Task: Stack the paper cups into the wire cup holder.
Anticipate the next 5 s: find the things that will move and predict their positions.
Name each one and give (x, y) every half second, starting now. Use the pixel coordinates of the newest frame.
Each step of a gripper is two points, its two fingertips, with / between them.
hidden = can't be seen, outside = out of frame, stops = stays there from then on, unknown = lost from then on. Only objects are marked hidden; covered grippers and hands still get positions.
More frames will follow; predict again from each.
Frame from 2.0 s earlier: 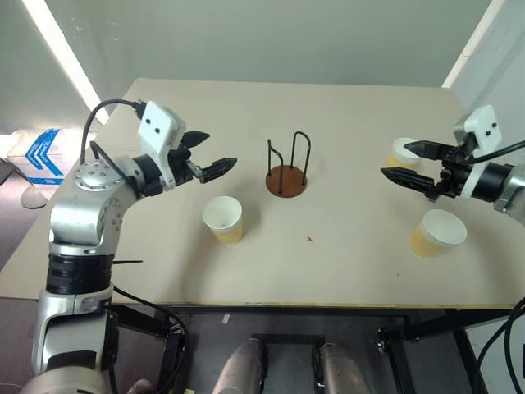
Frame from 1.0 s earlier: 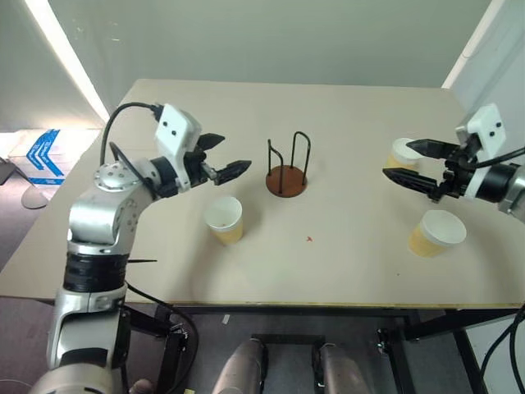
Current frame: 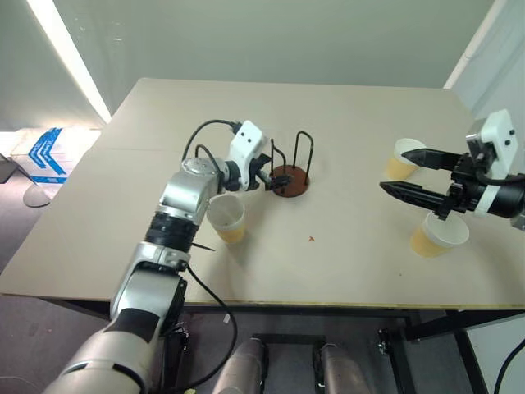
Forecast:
wire cup holder with wooden base: (288, 168) (288, 168) (296, 166) (326, 204) (334, 219) (330, 219) stops
yellow paper cup: (405, 159) (405, 159) (405, 159) (405, 159) (405, 159) (405, 159) (405, 159) (405, 159) (406, 159) (407, 158) (395, 125)
left gripper: (272, 158)/(294, 178) (295, 158)/(317, 178) (307, 159)/(310, 163) (329, 199)/(332, 203) (335, 216)/(334, 230) (318, 203)/(315, 233) (293, 165)/(297, 200) (266, 141)/(279, 174) (255, 141)/(272, 173) (252, 144)/(269, 175) (249, 144)/(263, 176)
right gripper: (401, 154)/(380, 184) (394, 157)/(374, 189) (397, 160)/(377, 192) (415, 185)/(396, 220) (420, 190)/(401, 227) (419, 185)/(399, 222) (418, 161)/(401, 196) (411, 141)/(398, 172) (403, 153)/(396, 172) (395, 157)/(393, 161) (401, 131)/(396, 140)

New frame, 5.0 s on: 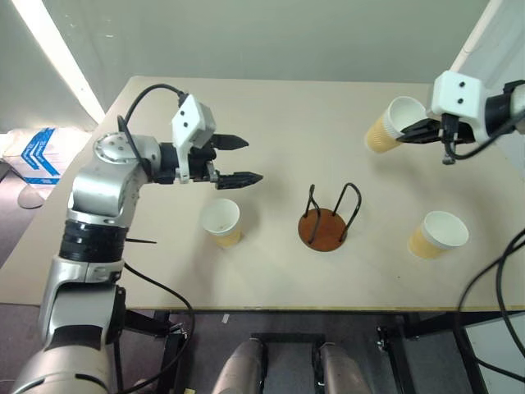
yellow paper cup: (395, 125) (339, 178) (333, 193) (328, 208) stops
yellow paper cup: (224, 220) (224, 220) (224, 220) (224, 220) (221, 221) (214, 221) (217, 210) (232, 185) (248, 161) (296, 145) (335, 169)
left gripper: (249, 144)/(263, 176) (263, 153)/(268, 191) (256, 155)/(262, 194) (249, 157)/(256, 197) (230, 184)/(230, 227) (221, 210)/(218, 251) (219, 211)/(217, 245) (234, 194)/(236, 214) (250, 176)/(254, 182) (293, 152)/(300, 170) (330, 174)/(334, 193)
right gripper: (401, 131)/(396, 140) (349, 189)/(348, 197) (344, 178)/(345, 197) (338, 167)/(342, 197) (351, 147)/(347, 182) (353, 151)/(351, 185) (355, 157)/(352, 192) (361, 170)/(360, 205) (367, 183)/(367, 219) (381, 175)/(379, 213) (406, 162)/(395, 201)

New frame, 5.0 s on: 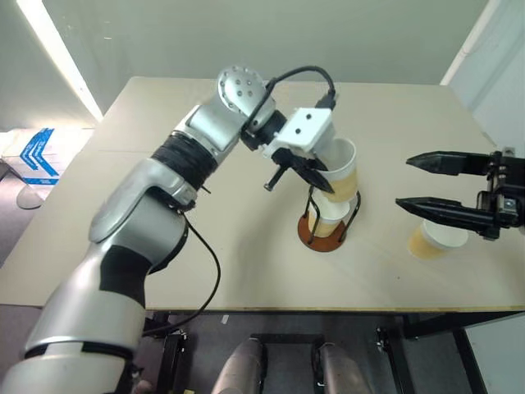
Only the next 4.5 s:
yellow paper cup: (335, 169) (334, 185) (336, 205) stops
yellow paper cup: (438, 233) (438, 233) (438, 233) (438, 233) (438, 233) (438, 233) (438, 233) (419, 218) (365, 159) (349, 180)
left gripper: (330, 174)/(334, 193) (328, 187)/(330, 204) (342, 204)/(329, 219) (352, 155)/(329, 195) (291, 142)/(284, 183) (285, 160)/(279, 201) (284, 162)/(278, 203) (280, 170)/(275, 211) (279, 179)/(273, 221) (281, 175)/(274, 217)
right gripper: (406, 162)/(395, 201) (430, 183)/(417, 222) (427, 190)/(413, 228) (458, 168)/(434, 200) (457, 212)/(441, 248) (457, 218)/(446, 254) (436, 228)/(433, 250) (418, 226)/(412, 235) (369, 173)/(363, 185) (356, 191)/(354, 201)

